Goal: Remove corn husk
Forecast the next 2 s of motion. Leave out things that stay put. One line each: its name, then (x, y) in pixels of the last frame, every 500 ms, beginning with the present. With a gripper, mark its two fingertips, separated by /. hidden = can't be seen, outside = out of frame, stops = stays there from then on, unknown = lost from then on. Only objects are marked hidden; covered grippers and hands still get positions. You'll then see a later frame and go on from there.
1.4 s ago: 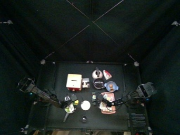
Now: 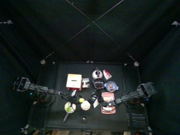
right gripper: (88, 100)/(92, 94) (86, 101)/(90, 95) (85, 101)/(87, 97) (84, 100)/(86, 98) (84, 100)/(85, 98)

